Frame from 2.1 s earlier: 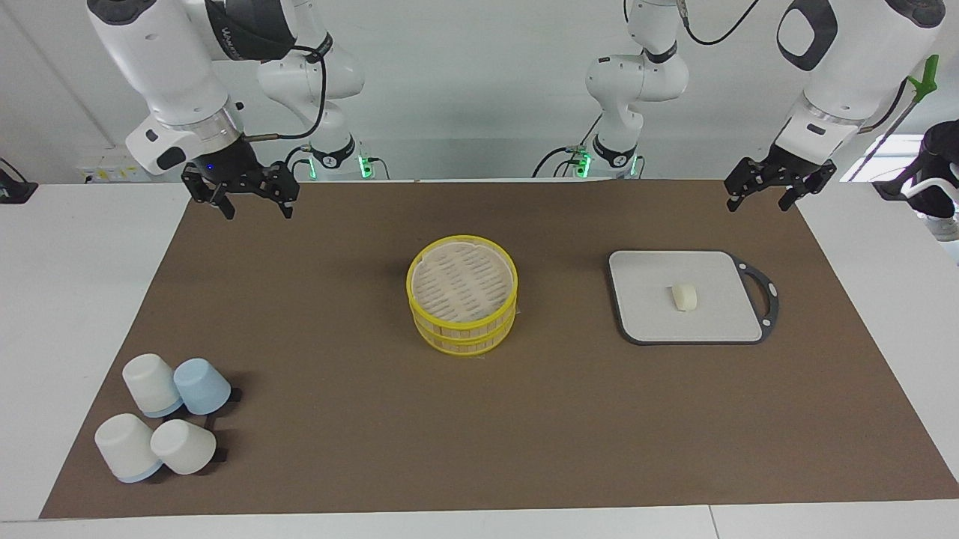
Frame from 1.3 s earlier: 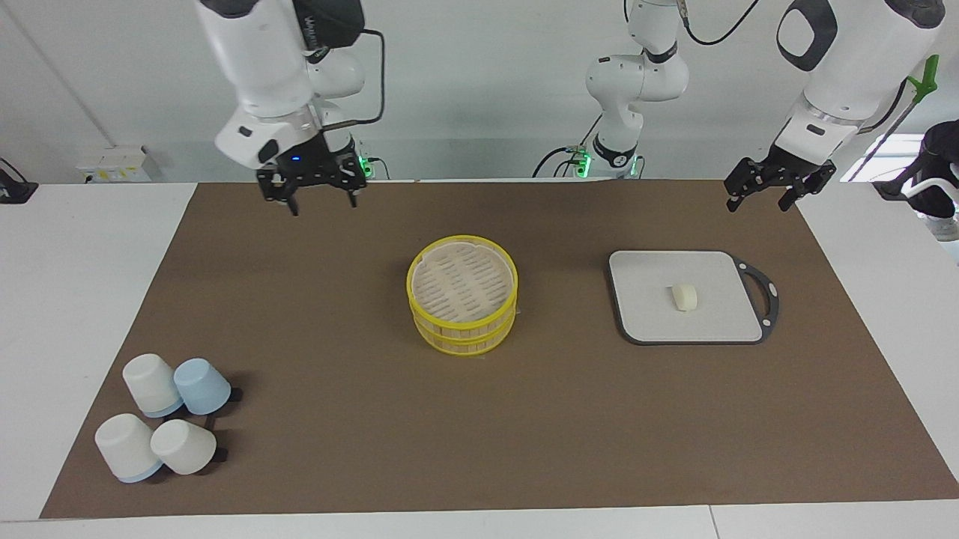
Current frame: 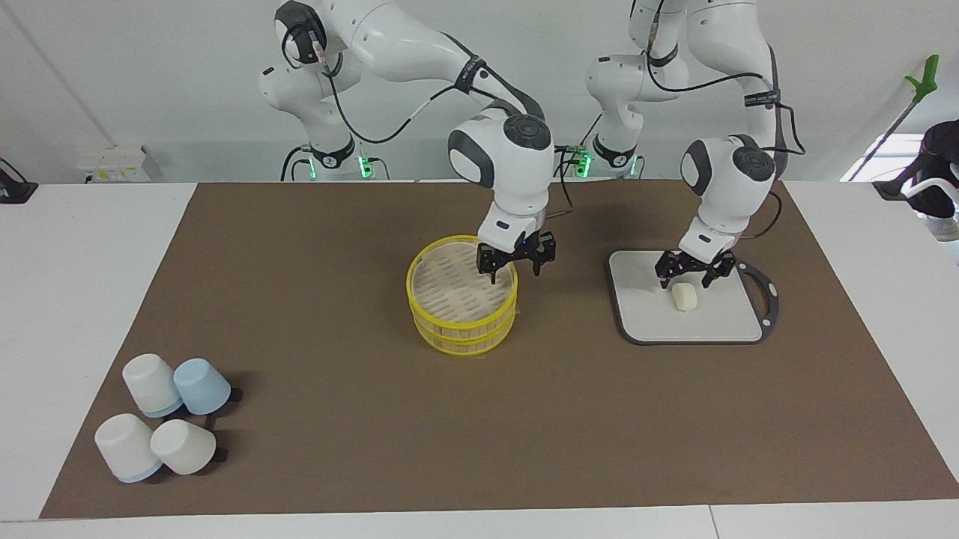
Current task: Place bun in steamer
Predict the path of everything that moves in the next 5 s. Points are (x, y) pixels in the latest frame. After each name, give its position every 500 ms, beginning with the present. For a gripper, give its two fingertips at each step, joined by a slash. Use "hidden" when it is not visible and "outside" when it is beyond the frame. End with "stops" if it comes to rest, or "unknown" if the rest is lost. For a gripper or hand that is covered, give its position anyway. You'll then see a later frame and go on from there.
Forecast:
yellow-rimmed steamer lid: (463, 286) (463, 286) (462, 286) (408, 274) (290, 276) (231, 287) (228, 290) (235, 288) (253, 289) (332, 281) (437, 279)
small white bun: (683, 296) (683, 296) (682, 299) (702, 286) (675, 259) (574, 271) (505, 296) (482, 313) stops
robot's left gripper: (665, 288)/(703, 287) (664, 295)/(699, 295) (675, 299)/(683, 299) (694, 286)/(701, 286) (680, 249)/(689, 248) (549, 264)/(558, 263) (495, 297)/(504, 296) (474, 313)/(485, 312) (459, 309)/(499, 306) (527, 276)/(571, 269) (690, 247)/(735, 240)
robot's right gripper: (494, 282)/(534, 275) (503, 280)/(519, 277) (511, 277)/(515, 276) (468, 260)/(472, 260) (354, 252)/(359, 251) (291, 259)/(295, 257) (294, 261)/(298, 259) (297, 261)/(301, 259) (306, 262)/(310, 260) (390, 259)/(394, 257) (490, 263)/(493, 262)

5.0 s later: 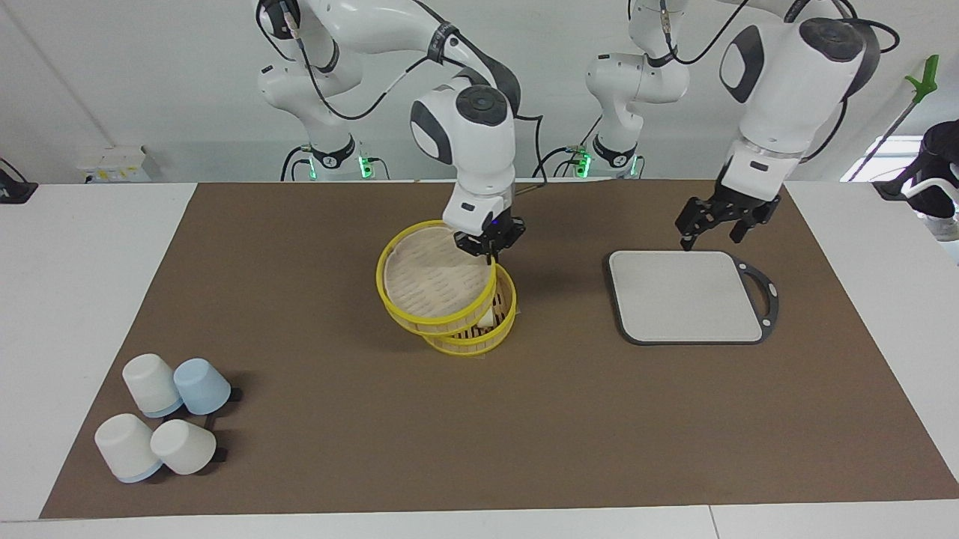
yellow-rimmed steamer lid: (436, 279) (465, 288) stops
robot's left gripper: (687, 248)/(733, 240) (744, 242)/(790, 236) (741, 242)/(787, 236) (739, 239)/(785, 234) (743, 229)/(790, 224) (743, 225)/(790, 219) (740, 224)/(786, 218) stops
robot's right gripper: (488, 263)/(492, 262) (516, 279)/(519, 279) (512, 282)/(515, 281) (514, 278)/(517, 278) (511, 278)/(517, 277) (500, 280)/(525, 275) (405, 269)/(454, 266) (291, 227)/(344, 224) (267, 227)/(321, 224) (243, 214)/(298, 212) (226, 217)/(281, 216)

